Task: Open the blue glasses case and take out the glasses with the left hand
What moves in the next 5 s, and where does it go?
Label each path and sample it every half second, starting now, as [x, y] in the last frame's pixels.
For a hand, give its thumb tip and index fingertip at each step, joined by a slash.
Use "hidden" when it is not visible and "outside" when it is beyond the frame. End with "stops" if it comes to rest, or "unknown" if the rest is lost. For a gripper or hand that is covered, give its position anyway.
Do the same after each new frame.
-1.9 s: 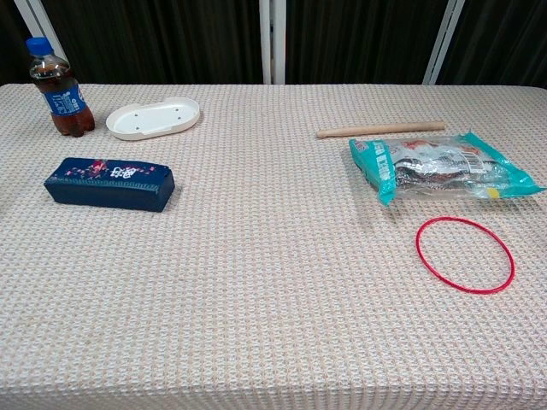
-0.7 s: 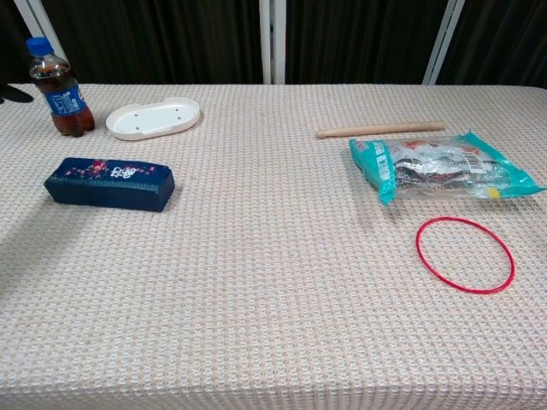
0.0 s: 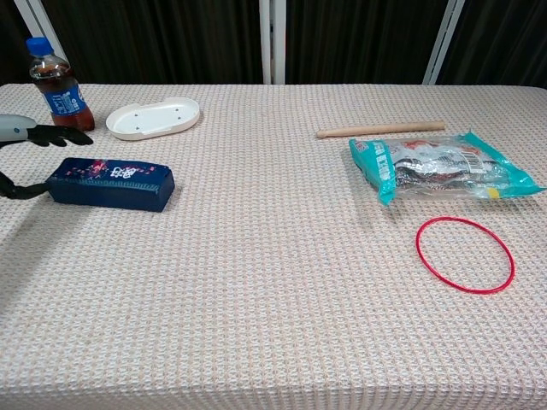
blue glasses case: [109, 184] [116, 191] [124, 196] [125, 196] [125, 196] [111, 196] [95, 194] [93, 198] stops
left robot hand: [47, 187]/[92, 142] [39, 210]/[88, 163] [60, 200]/[109, 146] [139, 186]/[191, 136] [148, 187]/[197, 143] [107, 172]/[151, 132] [55, 172]/[99, 131] [55, 180]/[102, 138] [50, 191]/[103, 144] [49, 206]/[100, 158] [52, 207]/[99, 165]

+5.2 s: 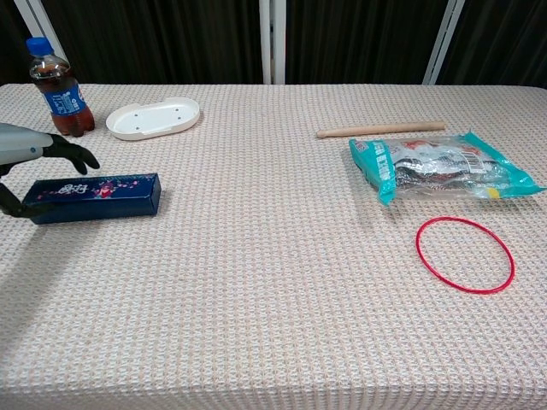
blue glasses case: [92, 198] [92, 198] [87, 204] [93, 192] [110, 181] [137, 176] [160, 175] [171, 181] [171, 181] [170, 182] [163, 187]
thin-framed glasses: hidden hidden hidden hidden hidden hidden [151, 181] [150, 183] [150, 183] [148, 183] [138, 186]
left robot hand: [53, 207]/[98, 167] [56, 205]/[96, 173] [62, 190]/[86, 182] [75, 173]/[100, 145] [105, 162]/[135, 107] [148, 158]/[176, 96] [176, 156]/[204, 85] [178, 166]/[205, 85] [163, 173]/[189, 88] [161, 201]/[190, 115] [128, 202]/[162, 119]

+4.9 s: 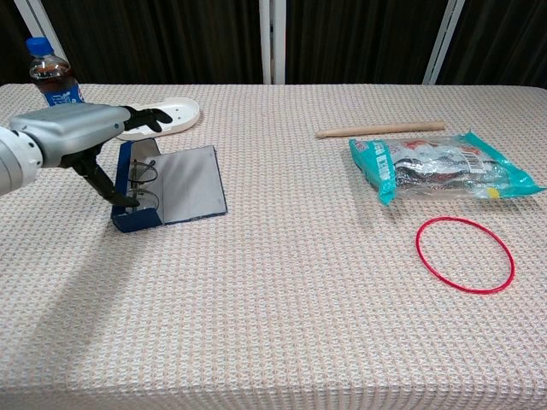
blue glasses case: [167, 185] [147, 192] [147, 192] [147, 192] [147, 192] [146, 191] [139, 190] [128, 191] [122, 191] stops
thin-framed glasses: [141, 186] [124, 186] [124, 186] [124, 186] [124, 185] [122, 181] [121, 175] [117, 173] stops
left robot hand: [138, 203]/[172, 120] [85, 196]/[121, 114] [94, 179]/[121, 88] [138, 217]/[166, 126] [126, 222]/[153, 134] [113, 218]/[134, 132] [96, 204]/[115, 127] [85, 197]/[105, 128] [88, 182]/[109, 117] [108, 165]/[132, 114] [117, 157]/[131, 128]

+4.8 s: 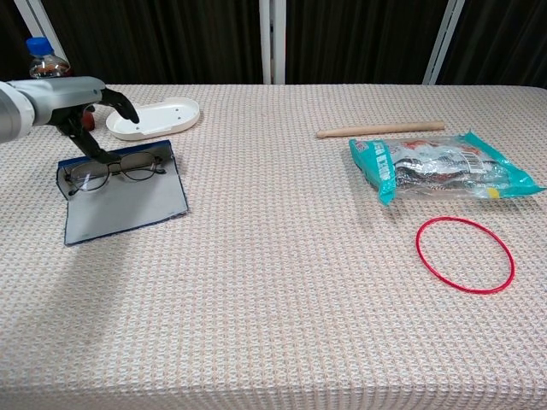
blue glasses case: [121, 191] [121, 191] [121, 191] [121, 190] [119, 185] [114, 180] [106, 178] [102, 183] [99, 189] stops
thin-framed glasses: [115, 172] [115, 172] [115, 172] [115, 169] [113, 162] [109, 156] [102, 166] [98, 194] [95, 209] stops
left robot hand: [120, 157]/[138, 121] [113, 157]/[122, 139] [115, 161]/[121, 148] [121, 157]/[124, 146] [119, 150]/[122, 140] [114, 143]/[117, 132] [107, 141]/[110, 127] [104, 147]/[107, 134] [102, 154]/[107, 131] [107, 143]/[121, 85] [69, 190]/[98, 149]

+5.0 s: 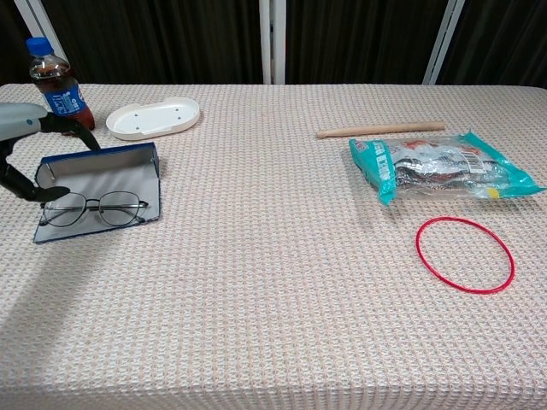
thin-framed glasses: [94, 209] [94, 209] [94, 209] [91, 208] [86, 210] [91, 202] [100, 209] [113, 239] [113, 278] [116, 278] [119, 277]
left robot hand: [69, 190]/[98, 149] [85, 216]/[110, 182] [88, 218]/[105, 193] [89, 217]/[93, 208] [86, 216]/[85, 211] [90, 207]/[87, 203] [99, 211]/[96, 207] [111, 237]/[108, 232] [115, 273]/[111, 269] outside outside

